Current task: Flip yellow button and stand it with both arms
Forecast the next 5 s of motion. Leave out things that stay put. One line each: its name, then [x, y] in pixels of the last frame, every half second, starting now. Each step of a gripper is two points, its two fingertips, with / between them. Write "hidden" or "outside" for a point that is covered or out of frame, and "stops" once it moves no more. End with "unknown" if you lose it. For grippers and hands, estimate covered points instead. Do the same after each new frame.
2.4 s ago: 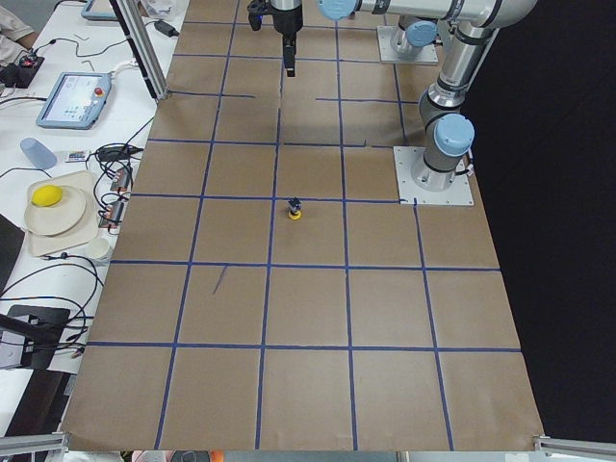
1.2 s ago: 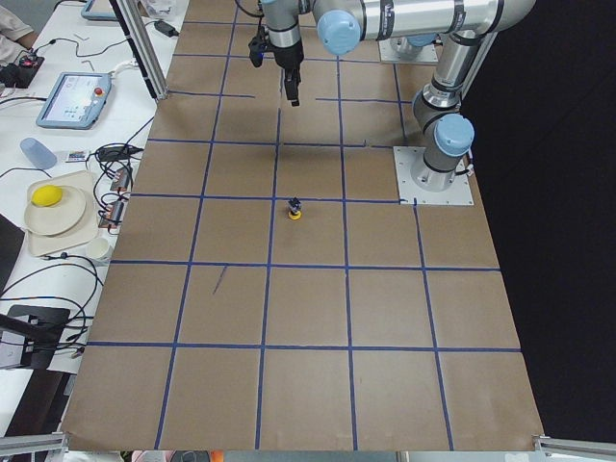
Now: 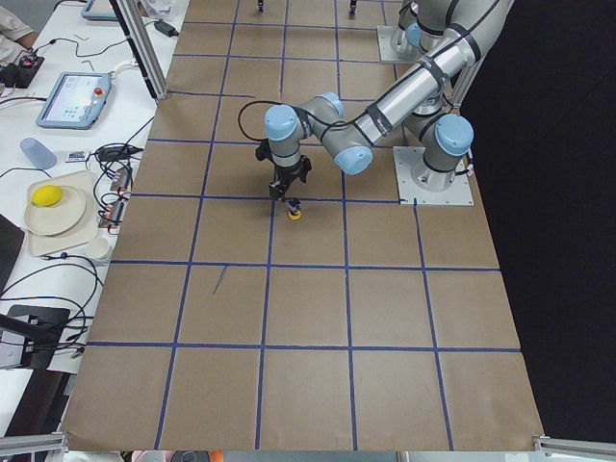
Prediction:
yellow push button with black body: [295, 209] [295, 209] [295, 209] [295, 209] [297, 173] [298, 130] [299, 77] [299, 25] hidden hidden hidden
robot's left gripper: [284, 200]/[303, 182] [282, 209]/[304, 194] [287, 212]/[308, 200] [292, 210]/[300, 205] [289, 186]/[297, 180] [301, 134]/[306, 126] [304, 82]/[306, 72] [300, 35]/[300, 24] [296, 15]/[295, 5] [294, 10]/[293, 0] [294, 11]/[292, 1]
robot's right gripper: outside outside outside outside outside outside outside outside outside stops

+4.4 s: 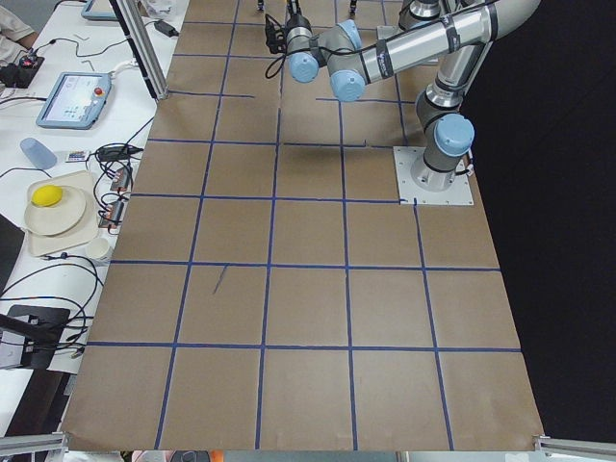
robot's left gripper: [294, 11]/[293, 0] [294, 11]/[292, 1] [294, 9]/outside [293, 6]/outside [293, 6]/outside [293, 6]/outside [293, 9]/outside [297, 23]/outside [299, 49]/[297, 19] [296, 68]/[297, 39] [293, 79]/[298, 55]
robot's right gripper: outside/[293, 1] outside/[293, 1] [271, 0]/[296, 5] outside/[297, 3] outside/[297, 2] [280, 1]/[291, 3] [279, 0]/[290, 2] outside/[287, 1] [276, 2]/[286, 3] [286, 7]/[293, 5] [288, 6]/[293, 3]

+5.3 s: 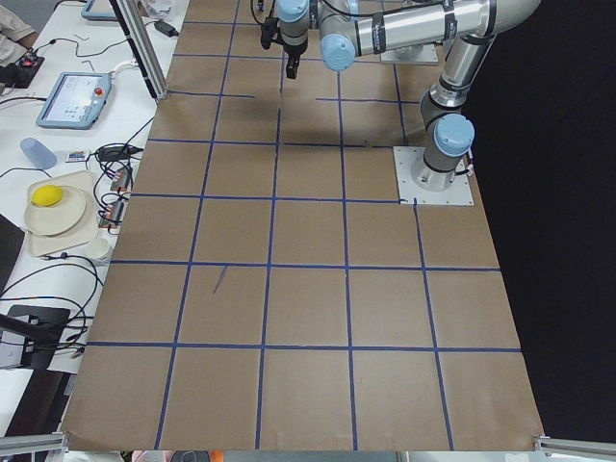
robot's right gripper: [287, 3]/outside outside outside outside outside outside outside [296, 3]/outside [299, 5]/[298, 1] [301, 4]/outside outside

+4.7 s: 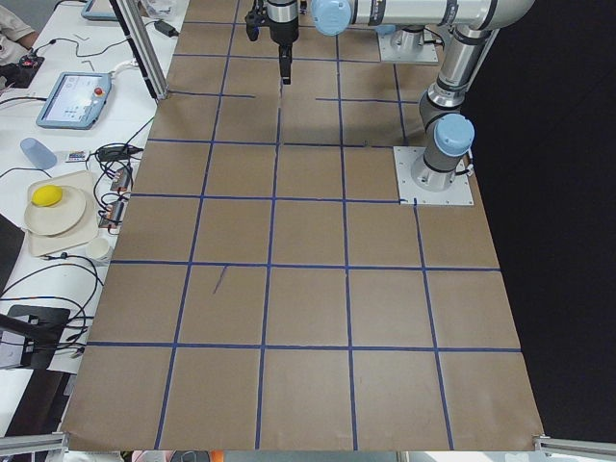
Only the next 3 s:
robot's right gripper: [300, 0]/outside outside outside outside outside stops

